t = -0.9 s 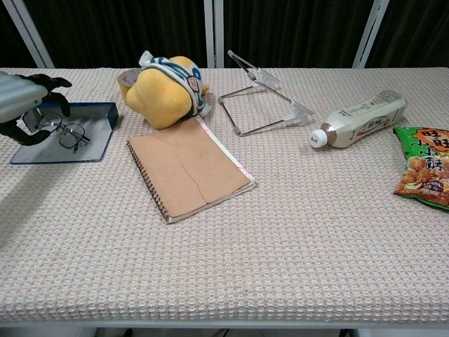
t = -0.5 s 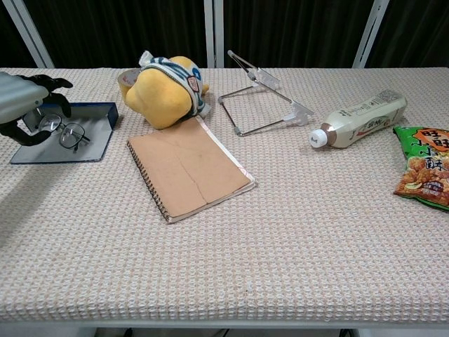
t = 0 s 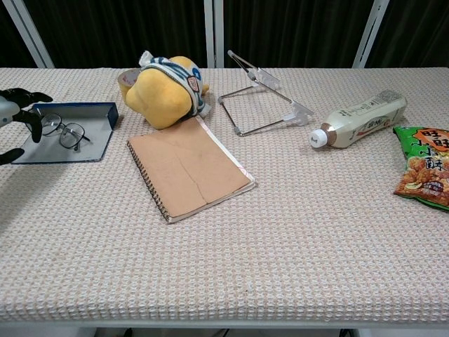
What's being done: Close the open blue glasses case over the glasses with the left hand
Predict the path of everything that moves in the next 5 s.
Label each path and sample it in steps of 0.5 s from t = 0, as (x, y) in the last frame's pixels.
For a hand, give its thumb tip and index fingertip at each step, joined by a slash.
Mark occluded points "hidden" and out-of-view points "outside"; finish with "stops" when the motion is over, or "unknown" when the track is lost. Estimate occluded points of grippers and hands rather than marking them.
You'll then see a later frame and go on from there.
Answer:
blue glasses case: (66, 132) (66, 132) (66, 132) (66, 132) (66, 132) (66, 132) (66, 132) (66, 132) (69, 128) (75, 123) (74, 123)
round wire-frame glasses: (63, 131) (63, 131) (67, 128) (71, 125) (73, 121) (72, 119) (72, 119) (72, 119) (75, 118) stops
left robot hand: (22, 151)/(37, 140) (35, 161)/(60, 145) (47, 154)/(69, 139) (53, 149)/(73, 133) (56, 142)/(75, 126) (57, 145)/(72, 122) (58, 162)/(70, 130) (59, 167)/(69, 140) (56, 159)/(65, 141) (55, 144)/(65, 136) (58, 135)/(66, 126)

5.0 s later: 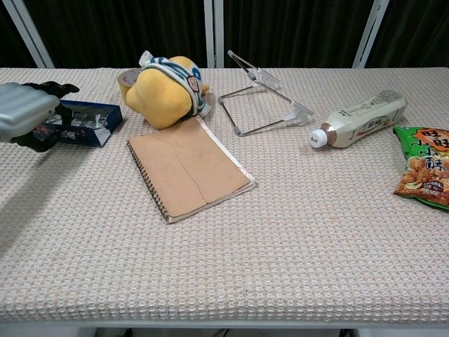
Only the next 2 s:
blue glasses case: (74, 123) (29, 145) (38, 139) (42, 138) (43, 138)
round wire-frame glasses: (77, 118) (29, 149) hidden hidden hidden
left robot hand: (58, 135)/(66, 126) outside (26, 127)/(37, 113) (36, 126)/(56, 92) (43, 127)/(66, 85)

